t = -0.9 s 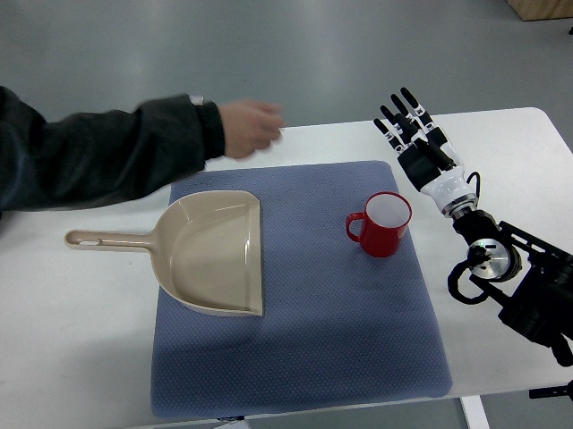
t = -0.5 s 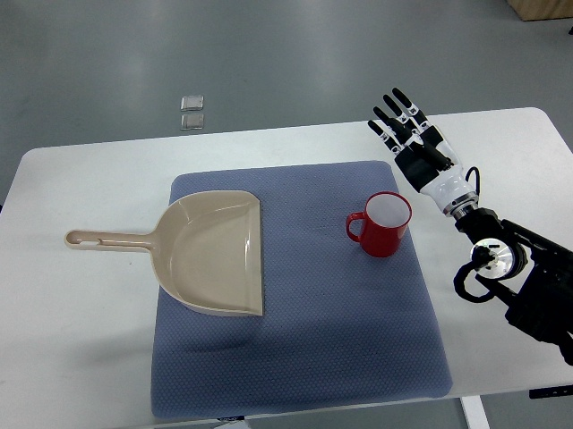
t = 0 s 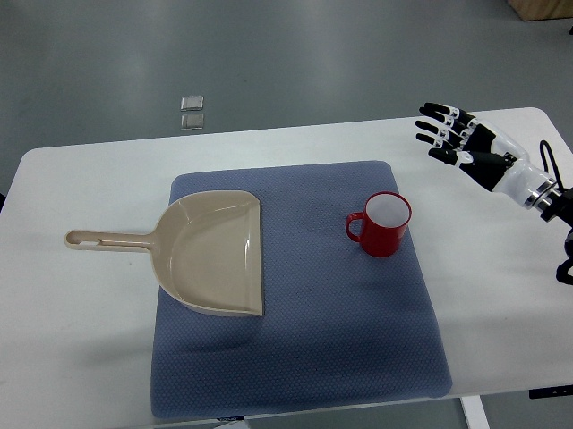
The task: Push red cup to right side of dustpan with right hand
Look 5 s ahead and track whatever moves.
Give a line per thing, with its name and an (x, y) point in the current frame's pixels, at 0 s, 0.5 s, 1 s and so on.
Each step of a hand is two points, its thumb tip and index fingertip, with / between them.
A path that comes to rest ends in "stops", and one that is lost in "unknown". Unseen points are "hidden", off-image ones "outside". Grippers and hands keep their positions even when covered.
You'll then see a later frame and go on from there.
red cup: (381, 224) (381, 224) (380, 226) (378, 227) (377, 228) (367, 233) (361, 236) (350, 237) (335, 238) (313, 243) (300, 247)
right robot hand: (430, 153)/(423, 108) (431, 199)/(419, 150) (417, 214)/(404, 165) (403, 228)/(388, 179) (388, 242)/(373, 194) (371, 245)/(357, 197) (355, 247)/(343, 201) (339, 248)/(330, 201) (323, 248)/(315, 201) (300, 252)/(294, 203) (289, 254)/(281, 204)

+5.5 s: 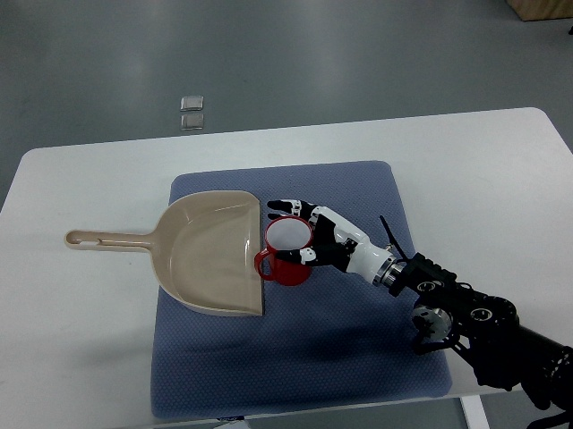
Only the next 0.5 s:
right robot hand: (278, 255)/(269, 205) (325, 190)/(322, 145)

